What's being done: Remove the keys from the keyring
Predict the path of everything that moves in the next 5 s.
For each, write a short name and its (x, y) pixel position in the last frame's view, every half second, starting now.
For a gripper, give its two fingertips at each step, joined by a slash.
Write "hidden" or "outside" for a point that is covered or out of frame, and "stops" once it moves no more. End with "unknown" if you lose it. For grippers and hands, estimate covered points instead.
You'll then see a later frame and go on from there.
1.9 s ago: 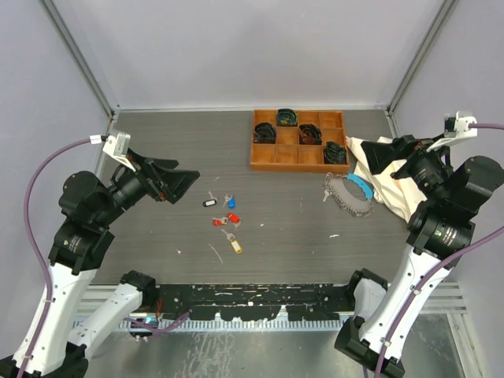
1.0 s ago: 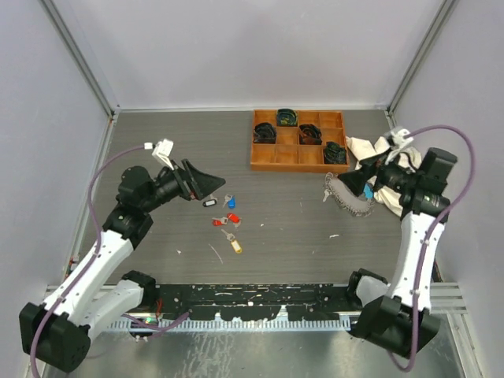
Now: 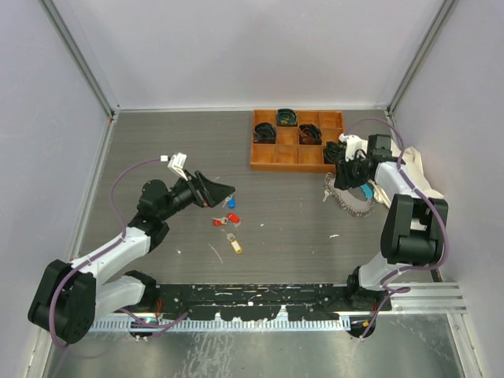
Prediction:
large keyring with blue handle: (350, 194) (350, 194) (350, 194) (348, 194) (341, 192) (330, 187) (307, 193) (287, 203) (281, 207) stops
robot's left gripper: (221, 185)/(234, 187) (221, 186)/(233, 188) (221, 187)/(234, 189) (222, 187)/(234, 189) (227, 188)/(237, 193) (251, 204)/(261, 228) (259, 207)/(266, 232) (266, 194)/(271, 221) (270, 193)/(274, 217) (269, 196)/(272, 214) (274, 199)/(275, 205)
robot's right gripper: (336, 186)/(345, 183) (333, 186)/(340, 184) (331, 188)/(336, 187) (331, 188)/(333, 188) (327, 187)/(327, 187) (321, 181)/(321, 181) (309, 185)/(309, 185) (292, 193)/(292, 193) (286, 198)/(286, 198) stops

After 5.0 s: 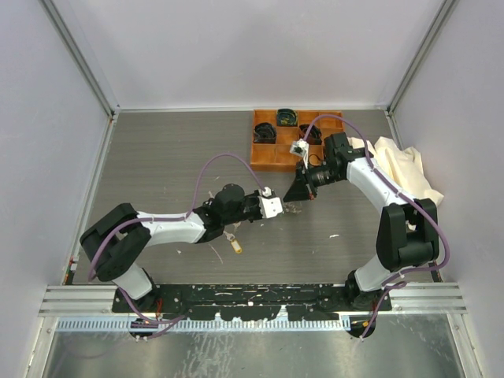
large keyring with blue handle: (280, 206) (281, 203) (279, 198) (273, 187) (277, 182) (278, 184) (278, 187) (279, 190) (276, 192) (269, 197) (266, 203)
key with green tag: hidden (279, 206) (279, 197) (275, 182) (278, 174) (279, 173) (279, 175) (279, 179) (279, 183) stops
robot's left gripper: (274, 199)/(276, 205) (273, 202)/(276, 207) (270, 195)/(274, 198) (269, 183)/(274, 185) (273, 180)/(279, 182) (276, 179)/(282, 180) (277, 181)/(283, 182) (277, 185)/(283, 187) (273, 186)/(279, 187) (267, 188)/(273, 191) (264, 202)/(268, 206)
robot's right gripper: (283, 200)/(283, 200) (295, 193)/(299, 185) (296, 225)/(297, 201) (288, 210)/(293, 190) (280, 201)/(288, 182) (281, 192)/(290, 175) (278, 190)/(285, 176) (277, 188)/(283, 176) (276, 189)/(278, 184) (276, 189)/(277, 187) (282, 185)/(283, 184)

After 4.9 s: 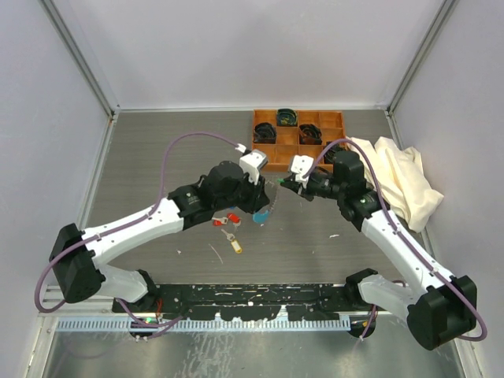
large keyring with blue handle: (265, 202) (270, 207) (278, 218) (276, 228) (275, 230) (275, 231) (275, 231) stops
key with green tag: (280, 181) (282, 195) (283, 203) (285, 210) (285, 213) (285, 214) stops
robot's left gripper: (264, 197)/(269, 200) (267, 206)/(271, 211) (253, 206)/(263, 222) (267, 214)/(270, 227) (274, 207)/(276, 218) (278, 208)/(279, 217) (279, 211)/(281, 220) (280, 213)/(281, 220) (283, 213)/(284, 219) stops
robot's right gripper: (281, 183)/(282, 182) (285, 196)/(285, 194) (288, 206)/(288, 205) (289, 212)/(289, 211) (289, 215)/(289, 213) stops

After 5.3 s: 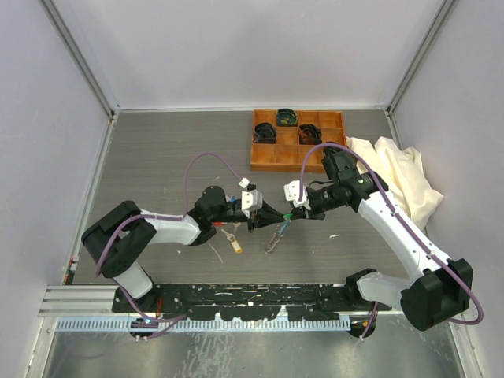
robot's left gripper: (285, 217)/(285, 219) (281, 214)/(281, 215) (280, 213)/(280, 214) (276, 211)/(277, 212) (274, 212)/(274, 213) (267, 218)/(271, 225) (258, 215)/(262, 227) (263, 223)/(265, 235) (271, 214)/(273, 226) (271, 213)/(273, 226) (272, 221)/(273, 232)
robot's right gripper: (291, 217)/(290, 216) (292, 217)/(292, 215) (293, 217)/(293, 215) (294, 219)/(293, 218) (292, 219)/(292, 217) (289, 219)/(289, 217) (289, 215)/(289, 213) (288, 220)/(287, 218) (285, 222)/(284, 221) stops

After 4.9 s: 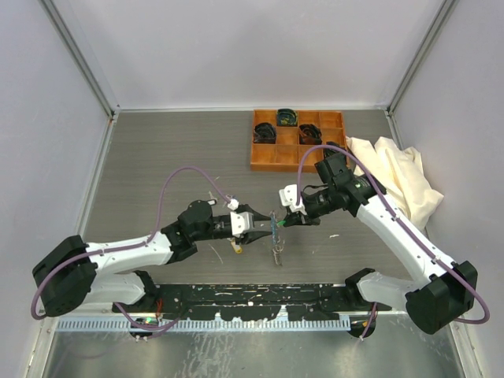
large keyring with blue handle: (276, 237) (276, 236) (276, 238) (277, 237) (276, 235) (274, 232) (273, 229) (271, 226) (271, 228) stops
robot's left gripper: (271, 220)/(273, 232) (274, 222)/(275, 232) (277, 222)/(278, 231) (278, 224)/(278, 227) (276, 223)/(277, 224) (272, 220)/(272, 221) (272, 215)/(272, 216) (269, 212)/(269, 213) (267, 212)/(267, 213) (270, 215)/(270, 216) (271, 216)/(271, 217)

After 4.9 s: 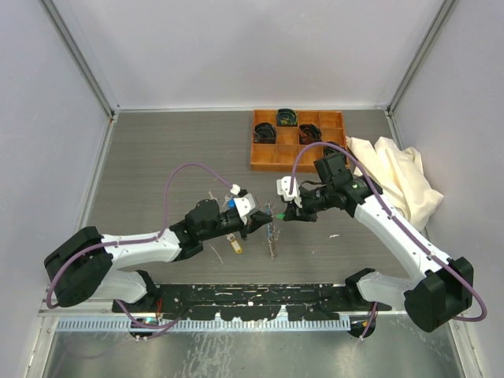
large keyring with blue handle: (272, 231) (276, 232) (276, 232) (276, 232) (276, 232) (276, 232) (276, 232) (276, 232) (279, 234) (280, 234) (283, 233)
robot's left gripper: (271, 216)/(271, 217) (268, 216)/(271, 222) (266, 212)/(270, 224) (269, 217)/(272, 225) (272, 218)/(274, 224) (273, 220)/(274, 225) (274, 222)/(275, 227) (274, 222)/(276, 226) (277, 221)/(277, 222) (278, 219)/(279, 223) (270, 212)/(275, 228)

